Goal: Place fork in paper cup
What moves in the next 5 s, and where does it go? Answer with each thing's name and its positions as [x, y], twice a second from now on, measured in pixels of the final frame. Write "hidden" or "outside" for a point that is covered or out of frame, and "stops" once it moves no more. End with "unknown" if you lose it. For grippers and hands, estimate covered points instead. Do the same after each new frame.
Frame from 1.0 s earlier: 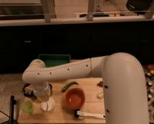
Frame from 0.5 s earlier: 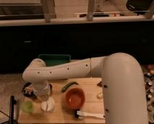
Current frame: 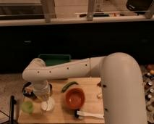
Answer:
clear plastic fork: [46, 106] [49, 102] [50, 101] stops

